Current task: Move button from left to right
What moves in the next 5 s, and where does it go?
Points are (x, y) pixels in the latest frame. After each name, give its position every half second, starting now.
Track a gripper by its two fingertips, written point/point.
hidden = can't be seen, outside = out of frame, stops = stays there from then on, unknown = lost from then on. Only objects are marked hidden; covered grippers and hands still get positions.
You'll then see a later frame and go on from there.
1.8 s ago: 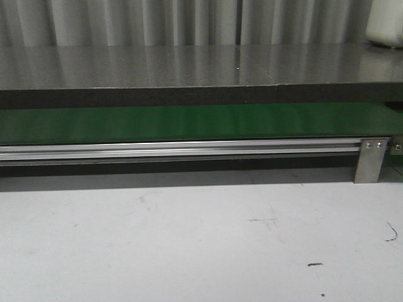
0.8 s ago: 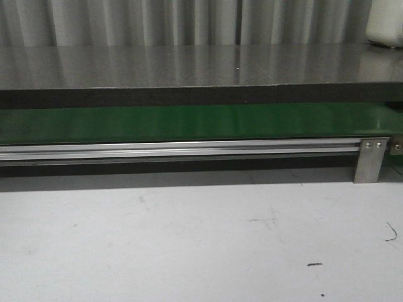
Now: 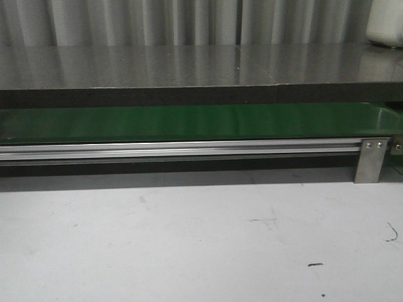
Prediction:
black push button with orange cap: hidden (11, 114) (27, 114) (55, 113) (84, 113) (113, 112) (142, 112) (170, 111) (199, 111) (225, 110) (253, 110)

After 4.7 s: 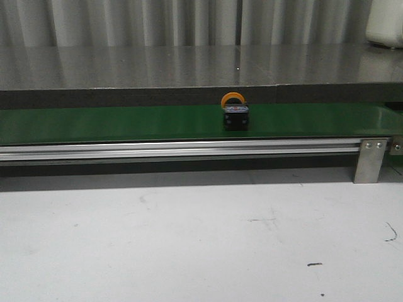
black push button with orange cap: (235, 110) (264, 109) (289, 109) (309, 108) (330, 108) (351, 102) (366, 89) hidden hidden hidden hidden
right gripper: outside outside outside outside outside (337, 110)/(360, 108) (351, 96)/(375, 96) outside outside outside outside

